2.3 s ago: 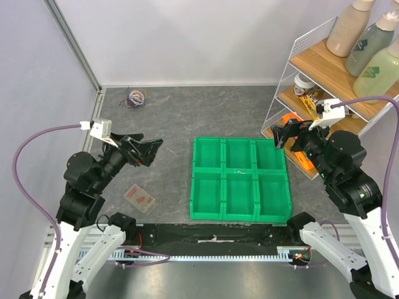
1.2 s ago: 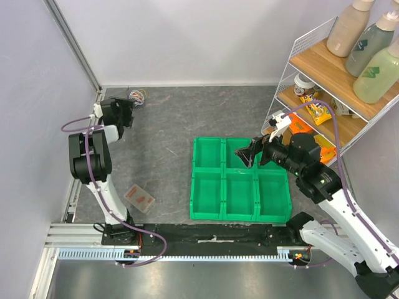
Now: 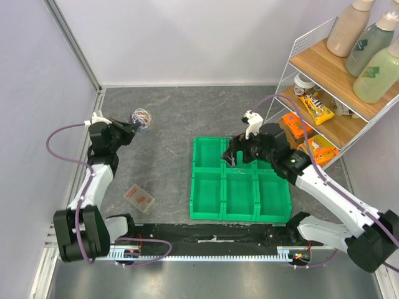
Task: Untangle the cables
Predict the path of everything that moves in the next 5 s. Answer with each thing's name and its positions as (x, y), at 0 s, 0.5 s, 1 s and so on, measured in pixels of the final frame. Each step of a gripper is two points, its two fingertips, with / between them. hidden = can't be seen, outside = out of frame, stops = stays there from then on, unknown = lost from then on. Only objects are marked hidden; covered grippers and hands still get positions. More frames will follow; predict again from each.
tangled cable bundle: (141, 120) (155, 138) (160, 147) (160, 149) (163, 153) (170, 162) (171, 164) (171, 163) (170, 161) (159, 149) (158, 144)
yellow cable: (143, 119) (158, 140) (161, 150) (160, 152) (165, 156) (174, 165) (177, 167) (178, 167) (177, 167) (161, 165) (157, 161)
blue cable: (142, 124) (155, 142) (159, 149) (159, 152) (163, 158) (171, 168) (174, 173) (175, 176) (174, 176) (162, 158) (159, 152)
robot's left gripper: (139, 125)/(139, 125) (155, 142)/(155, 142) (155, 150)/(155, 150) (155, 152)/(155, 152) (155, 155)/(156, 154) (153, 160)/(158, 156) (167, 163)/(171, 157) (165, 167)/(171, 158) (158, 164)/(164, 159) (149, 161)/(160, 154) (150, 157)/(160, 150)
robot's right gripper: (222, 156)/(238, 149) (191, 163)/(206, 153) (174, 151)/(184, 144) (167, 154)/(176, 148) (170, 144)/(170, 144) (169, 149)/(169, 149) (156, 146)/(156, 146) (140, 103)/(140, 103) (148, 109)/(148, 109) (149, 115)/(149, 115) (165, 107)/(165, 107)

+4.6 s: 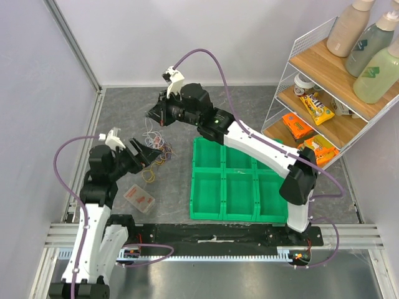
tangled cable bundle: (156, 146) (159, 143) (160, 143) (157, 137) (156, 137) (156, 138) (158, 140) (160, 142) (161, 144) (164, 147) (174, 160)
yellow cable: (156, 164) (158, 160) (157, 160) (152, 162) (152, 162) (149, 165) (144, 135) (144, 125) (158, 101) (165, 81) (169, 91)
blue cable: (159, 152) (158, 152) (157, 149) (151, 150) (150, 150) (151, 150) (153, 147) (156, 151) (154, 154) (160, 160) (183, 178)
robot's left gripper: (150, 158)/(160, 151) (151, 159)/(161, 151) (149, 150)/(158, 139) (145, 146)/(151, 132) (145, 144)/(150, 131) (152, 148)/(155, 139) (155, 147)/(156, 146) (156, 146)/(156, 146) (153, 148)/(153, 139) (150, 143)/(150, 142) (144, 137)/(149, 131)
robot's right gripper: (147, 114)/(147, 114) (170, 103)/(170, 103) (179, 138)/(191, 134) (148, 179)/(161, 172) (152, 177)/(161, 174) (155, 177)/(155, 177) (125, 130)/(125, 130) (136, 102)/(136, 102) (163, 82)/(163, 82) (167, 61)/(167, 61) (173, 61)/(173, 61)

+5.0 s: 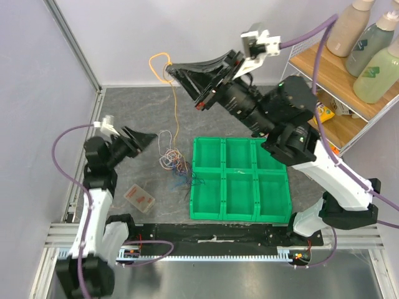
tangled cable bundle: (175, 161) (175, 161) (171, 156) (167, 154) stops
yellow cable: (169, 93) (171, 84) (171, 63) (180, 71) (204, 114) (224, 123) (218, 89) (220, 98) (226, 96) (214, 128) (204, 145)
blue cable: (186, 179) (189, 176) (173, 162) (165, 158) stops
robot's left gripper: (150, 139)/(156, 135) (174, 157)/(187, 162) (171, 133)/(176, 133) (146, 136)/(151, 133) (140, 135)/(149, 128) (155, 125)/(162, 119) stops
robot's right gripper: (168, 65)/(168, 65) (171, 54)/(171, 54) (173, 46)/(173, 46) (204, 17)/(204, 17) (205, 38)/(205, 38) (211, 73)/(211, 73) (238, 31)/(238, 31) (237, 54)/(237, 54) (230, 42)/(230, 42) (219, 79)/(219, 79) (205, 137)/(205, 137)

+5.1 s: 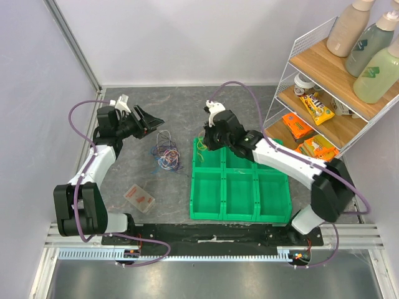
yellow cable: (203, 146) (203, 150) (203, 162) (208, 158) (210, 154) (208, 151) (206, 156) stops
robot's left gripper: (156, 127)/(163, 121) (156, 128)/(162, 122) (156, 128)/(162, 122) (156, 128)/(162, 122) (155, 128)/(162, 122) (150, 141)/(157, 135) (154, 158)/(163, 151) (148, 164)/(155, 156) (155, 170)/(164, 165) (154, 166)/(159, 164) (154, 160)/(154, 160)
robot's right gripper: (204, 142)/(204, 142) (204, 153)/(204, 153) (204, 171)/(204, 171) (204, 164)/(204, 164) (200, 135)/(200, 135) (204, 150)/(204, 150) (204, 163)/(213, 158) (167, 157)/(180, 150) (167, 161)/(177, 156) (170, 159)/(177, 155) (170, 156)/(171, 155)

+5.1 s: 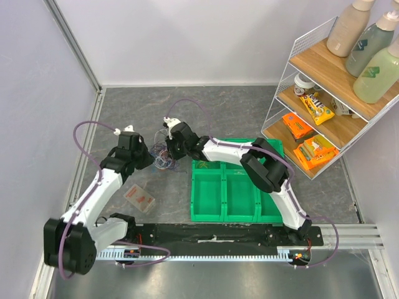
tangled cable bundle: (164, 154) (159, 137) (159, 132) (161, 131) (166, 131) stops
blue cable: (159, 159) (126, 112) (105, 71) (93, 68) (113, 95) (166, 85) (200, 97) (203, 105) (206, 114) (217, 129) (229, 142)
robot's left gripper: (154, 159)/(154, 159) (113, 96)/(113, 96) (82, 30)/(82, 30) outside (91, 21)/(91, 21) (161, 63)/(161, 63) (202, 77)/(202, 77) (201, 83)/(201, 83) (199, 88)/(199, 88) (208, 129)/(208, 129) (207, 142)/(213, 139)
robot's right gripper: (169, 155)/(170, 154) (168, 139)/(168, 139) (166, 128)/(167, 128) (169, 129)/(173, 128) (169, 122)/(185, 114) (198, 119)/(218, 110) (226, 148)/(242, 132) (203, 133)/(216, 118) (210, 126)/(210, 126) (235, 117)/(235, 117) (238, 118)/(238, 118)

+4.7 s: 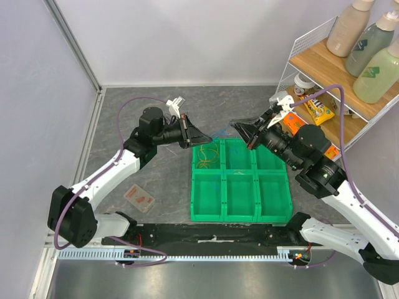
blue cable: (223, 142) (233, 143) (236, 144) (239, 148) (236, 156) (236, 158) stops
robot's left gripper: (212, 140)/(212, 140) (195, 145)/(203, 141) (179, 148)/(189, 150) (174, 155)/(186, 157) (174, 157)/(185, 158) (166, 157)/(180, 154) (151, 153)/(159, 143) (154, 147)/(159, 141) (147, 127)/(151, 123) (151, 131)/(157, 127) (154, 129)/(157, 127)
robot's right gripper: (231, 120)/(231, 120) (240, 118)/(240, 118) (239, 116)/(239, 116) (243, 118)/(243, 118) (243, 122)/(243, 122) (235, 147)/(235, 147) (229, 152)/(247, 145) (226, 152)/(239, 147) (177, 148)/(187, 143) (175, 144)/(185, 139) (170, 145)/(180, 140)

